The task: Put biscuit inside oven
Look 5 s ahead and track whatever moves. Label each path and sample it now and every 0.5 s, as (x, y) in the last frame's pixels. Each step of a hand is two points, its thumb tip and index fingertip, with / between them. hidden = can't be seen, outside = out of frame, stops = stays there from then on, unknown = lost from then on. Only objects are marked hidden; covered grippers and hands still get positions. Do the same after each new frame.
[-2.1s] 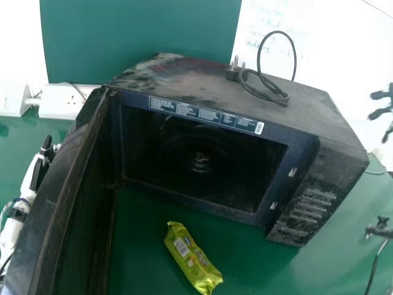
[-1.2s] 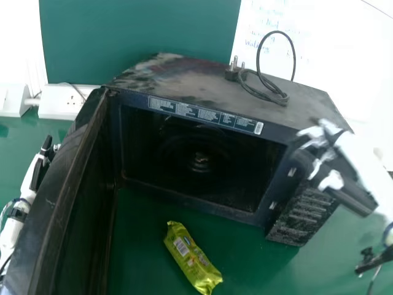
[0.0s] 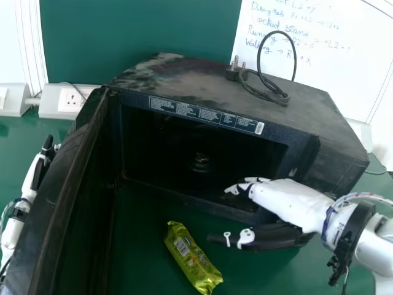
green biscuit packet: (192, 258) (192, 258) (192, 258) (192, 258) (192, 258) (192, 258) (192, 258) (193, 256) (194, 254) (195, 253) (193, 250)
left robot hand: (51, 136)/(67, 147) (54, 138)/(69, 149) (56, 138)/(70, 149) (57, 137)/(71, 148) (59, 138)/(72, 148) stops
right robot hand: (208, 238)/(221, 197) (203, 242)/(225, 201) (193, 252)/(221, 218) (181, 260)/(211, 232) (177, 265)/(208, 242) (181, 269)/(206, 246) (176, 266)/(205, 241) (177, 263)/(202, 240) (177, 259)/(199, 239) (178, 256)/(200, 237) (176, 253)/(198, 234)

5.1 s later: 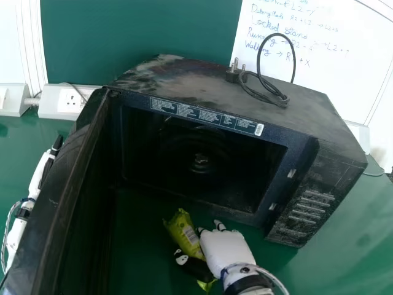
green biscuit packet: (192, 249) (194, 220) (189, 193) (183, 175) (180, 162) (178, 150) (182, 149) (179, 153) stops
right robot hand: (176, 252)/(197, 233) (178, 222)/(201, 202) (174, 194)/(198, 175) (169, 176)/(192, 157) (166, 162)/(187, 145) (166, 150)/(185, 134) (170, 148)/(189, 131) (168, 151)/(190, 130) (169, 167)/(188, 142) (187, 186)/(207, 153) (220, 199)/(236, 162)

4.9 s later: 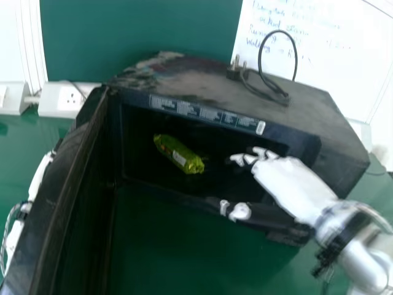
right robot hand: (206, 201)/(226, 162) (276, 190)/(276, 162) (350, 130)/(346, 144) (354, 117)/(350, 139) (353, 115)/(351, 137) (351, 116)/(351, 135) (350, 117)/(349, 136) (354, 116)/(352, 136) (368, 115)/(365, 136) (382, 113)/(379, 136) (391, 112)/(387, 136)

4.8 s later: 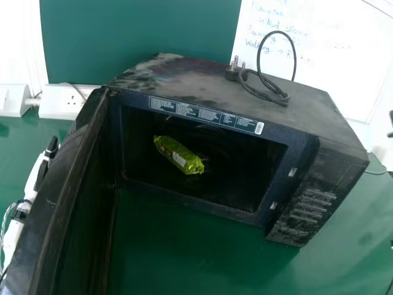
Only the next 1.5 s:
black microwave oven door: (69, 224) (84, 226) (195, 186) (204, 165)
left robot hand: (55, 137)/(70, 148) (64, 146)/(83, 138) (97, 170)/(114, 137) (112, 182)/(112, 146)

